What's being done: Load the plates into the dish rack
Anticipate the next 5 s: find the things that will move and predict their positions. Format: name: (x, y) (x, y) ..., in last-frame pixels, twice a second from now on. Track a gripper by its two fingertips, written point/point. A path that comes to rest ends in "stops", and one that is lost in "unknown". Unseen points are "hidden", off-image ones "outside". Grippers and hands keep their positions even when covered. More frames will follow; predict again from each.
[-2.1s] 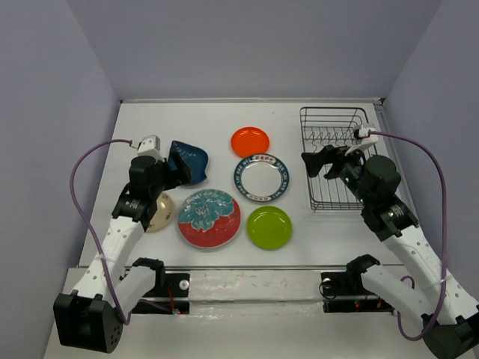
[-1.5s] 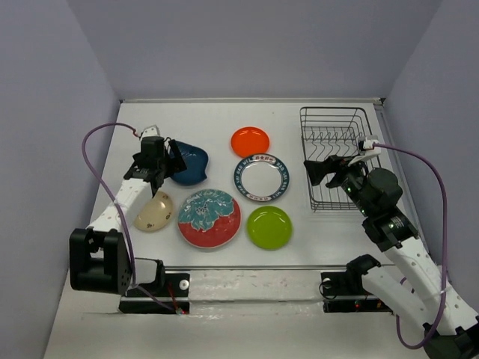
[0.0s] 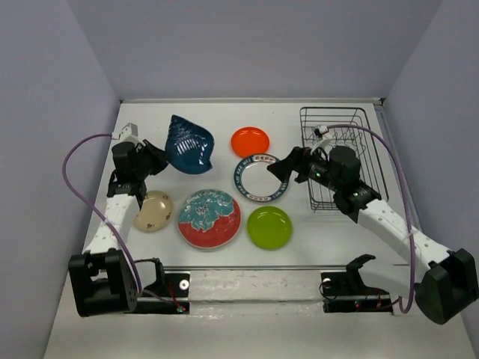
dark blue shell-shaped plate: (189, 147) (218, 159) (240, 154) (316, 121) (373, 120) (367, 121) (362, 123) (365, 117) (362, 125) (357, 132) (354, 136)
robot's left gripper: (171, 154)/(171, 153) (197, 164)/(198, 164) (202, 164)/(210, 161) (214, 176)/(233, 186) (215, 186)/(234, 200) (217, 188)/(236, 202) (216, 188)/(236, 202) (216, 188)/(236, 201) (216, 188)/(236, 201) (215, 187)/(236, 199) (213, 186)/(235, 194)
robot's right gripper: (267, 167)/(283, 163) (234, 155)/(248, 153) (233, 157)/(237, 157) (340, 110)/(345, 111) (382, 118)/(388, 118) (375, 121)/(381, 121) (362, 124)/(368, 123) (376, 108)/(382, 107) (371, 120)/(376, 119) (359, 132)/(364, 131) (345, 126)/(368, 125)

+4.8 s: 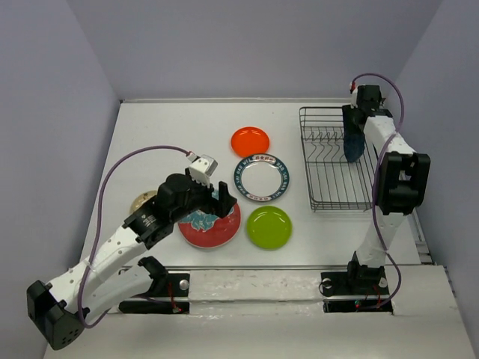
orange plate: (250, 142) (250, 142) (250, 142) (252, 140) (239, 125) (237, 138) (247, 157) (275, 139) (338, 124) hidden hidden
robot's left gripper: (214, 188)/(236, 199) (215, 178)/(238, 181) (218, 157)/(233, 151) (232, 143)/(237, 141) (219, 134)/(219, 134) (222, 139)/(222, 139) (228, 152)/(228, 152) (211, 162)/(228, 161) (198, 174)/(220, 181) (210, 183)/(230, 196) (209, 185)/(230, 198)
robot's right gripper: (350, 131)/(365, 129) (345, 107)/(369, 111) (310, 131)/(323, 133) (293, 147)/(305, 146) (278, 153)/(291, 151) (264, 149)/(275, 150) (260, 152)/(270, 152) (268, 152)/(268, 152) (349, 123)/(351, 123) (358, 123)/(360, 123) (352, 127)/(354, 127)

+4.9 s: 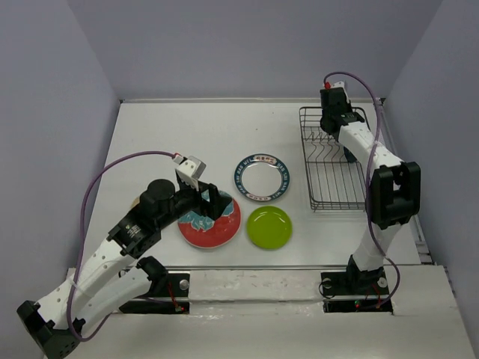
red plate with teal flower: (210, 218) (210, 218) (210, 218) (210, 218) (208, 223) (207, 212) (248, 141) (313, 126) (353, 124) (349, 130) (346, 134)
robot's left gripper: (210, 185)/(231, 198) (206, 184)/(228, 195) (184, 173)/(209, 180) (175, 169)/(201, 173) (175, 169)/(201, 173) (174, 168)/(200, 173) (176, 170)/(202, 176) (183, 173)/(208, 182) (184, 173)/(209, 182) (185, 173)/(209, 182) (193, 176)/(217, 182)
robot's right gripper: (355, 125)/(356, 125) (335, 123)/(358, 119) (236, 163)/(248, 157) (210, 185)/(218, 177) (208, 202)/(212, 197) (207, 204)/(207, 204) (263, 123)/(263, 123) (361, 101)/(362, 102) (375, 104)/(376, 104) (357, 112)/(357, 111) (335, 112)/(357, 108)

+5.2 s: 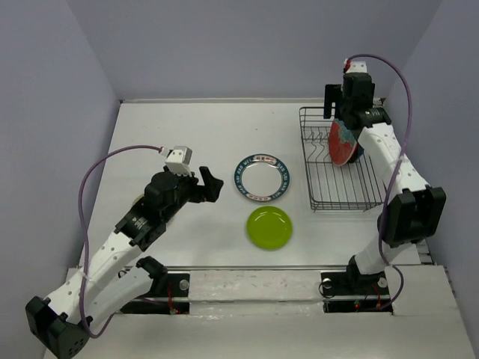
white plate with teal lettered rim: (261, 177) (262, 177) (263, 176) (250, 170) (249, 178) (269, 148) (330, 106) (344, 118) (343, 122) (339, 122) (333, 133)
robot's left gripper: (199, 178)/(222, 181) (221, 185)/(240, 183) (241, 174)/(241, 174) (223, 166)/(223, 166) (217, 177)/(219, 177) (192, 164)/(214, 169) (191, 177)/(214, 185) (193, 179)/(216, 189) (196, 181)/(219, 189) (212, 194)/(231, 199) (223, 211)/(242, 214)
robot's right gripper: (332, 109)/(358, 108) (304, 138)/(323, 139) (292, 157)/(304, 157) (271, 163)/(285, 159) (262, 174)/(263, 174) (289, 142)/(289, 142) (346, 103)/(347, 103) (357, 115)/(358, 115) (353, 119)/(354, 119) (353, 117)/(353, 117) (345, 128)/(346, 128)

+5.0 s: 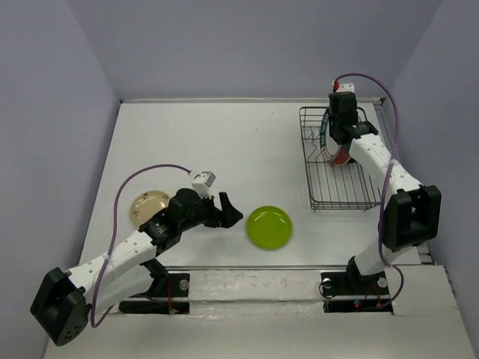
white plate with teal lettered rim: (333, 133) (341, 126) (338, 132) (335, 137) stops
lime green plate: (269, 227) (269, 227) (269, 227) (270, 228) (270, 225) (258, 207) (276, 133) hidden hidden (324, 142) (324, 142)
robot's left gripper: (223, 211)/(242, 214) (228, 216)/(248, 220) (234, 218)/(254, 223) (253, 218)/(259, 219) (251, 211)/(252, 211) (234, 192)/(235, 192) (201, 176)/(226, 183) (192, 178)/(217, 185) (191, 177)/(216, 184) (185, 175)/(211, 181) (146, 170)/(174, 169)
robot's right gripper: (345, 128)/(346, 128) (356, 120)/(357, 120) (344, 130)/(349, 130) (328, 125)/(352, 126) (275, 165)/(292, 159) (259, 198)/(260, 195) (284, 130)/(285, 129) (333, 110)/(335, 110) (336, 123)/(337, 123) (318, 128)/(340, 126) (204, 161)/(222, 156)

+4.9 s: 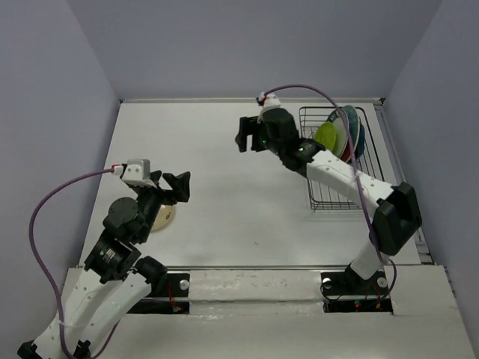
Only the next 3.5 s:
small beige plate: (153, 211) (152, 211) (151, 211) hidden hidden hidden hidden (317, 142)
robot's left gripper: (160, 170)/(187, 171) (144, 169)/(172, 167) (146, 169)/(174, 167) (160, 168)/(187, 170) (169, 169)/(195, 174) (169, 170)/(196, 174) (172, 170)/(198, 174) (175, 170)/(201, 174)
robot's right gripper: (237, 138)/(257, 133) (173, 205)/(184, 203) (168, 210)/(168, 210) (239, 131)/(239, 131) (332, 111)/(333, 111) (342, 122)/(342, 122) (324, 135)/(335, 136) (311, 143)/(336, 145)

